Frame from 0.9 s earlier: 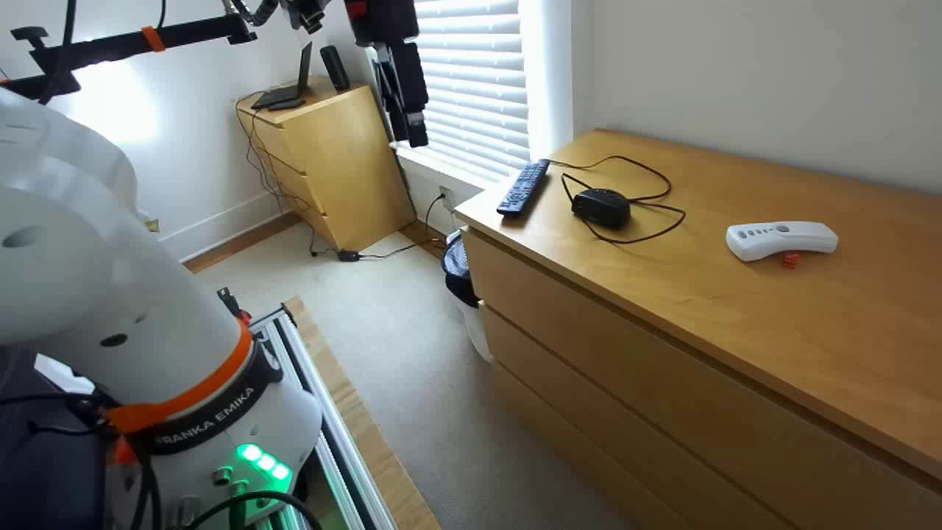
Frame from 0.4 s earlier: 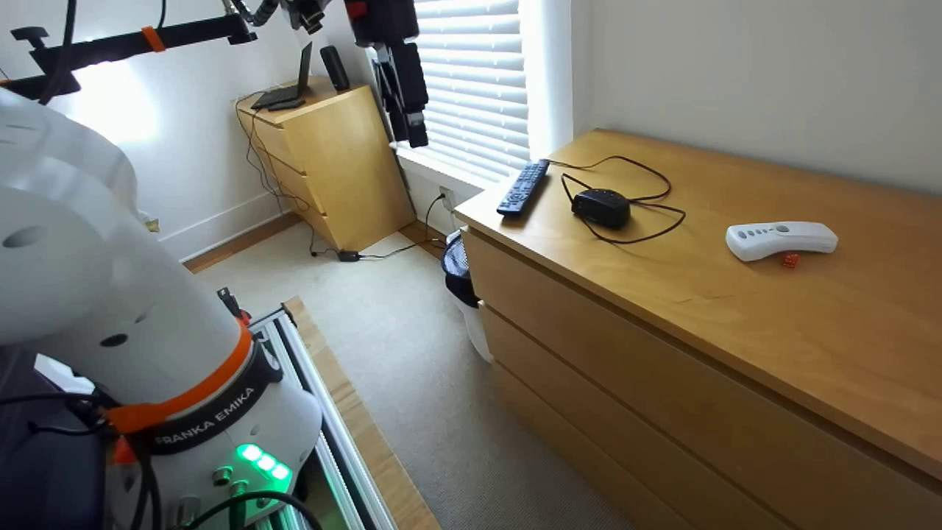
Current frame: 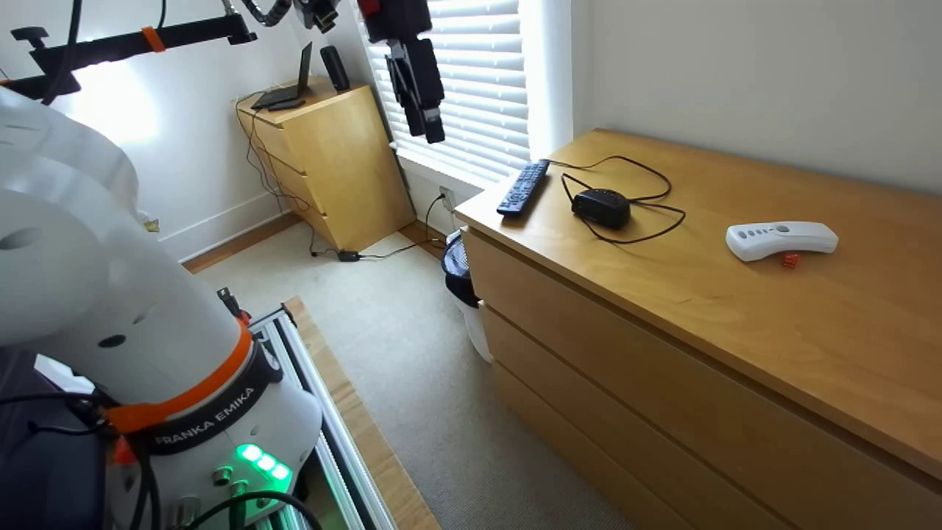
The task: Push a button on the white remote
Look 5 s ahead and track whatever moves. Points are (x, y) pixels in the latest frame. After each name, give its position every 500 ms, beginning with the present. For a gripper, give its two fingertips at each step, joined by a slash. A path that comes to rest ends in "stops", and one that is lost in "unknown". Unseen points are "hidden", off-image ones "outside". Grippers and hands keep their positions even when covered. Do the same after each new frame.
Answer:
gripper: (438, 142)/(421, 137) (538, 147)/(516, 130) (640, 152)/(607, 130) (736, 155)/(690, 134) (761, 157)/(712, 137) (762, 158)/(713, 137) (781, 168)/(745, 152) (790, 186)/(784, 182) (790, 201)/(789, 201) (792, 213)/(791, 212) (795, 217)/(794, 216)

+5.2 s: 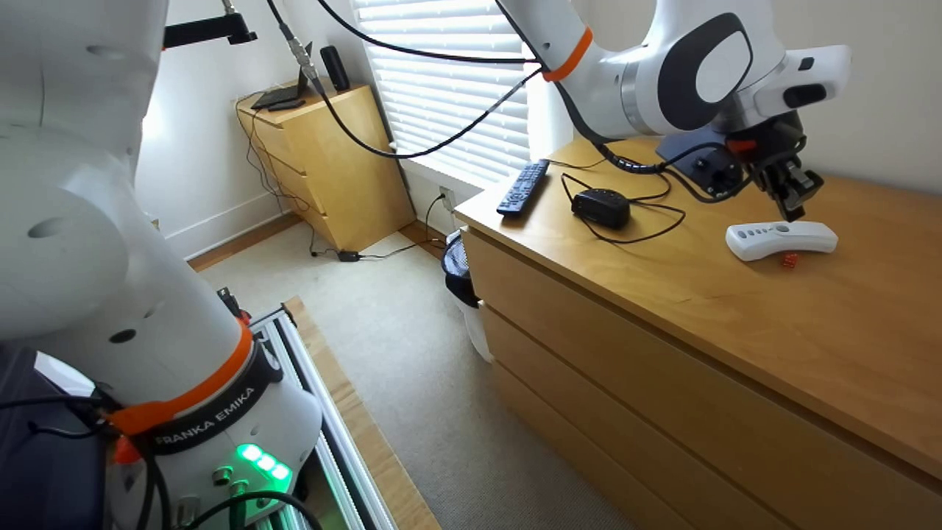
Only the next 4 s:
gripper: (794, 218)/(793, 218) (794, 222)/(793, 222) (791, 225)/(790, 225) (792, 225)/(792, 224) (792, 227)/(792, 227) (792, 227)/(791, 227) (817, 202)/(816, 202) (803, 174)/(802, 173) (747, 159)/(721, 150)

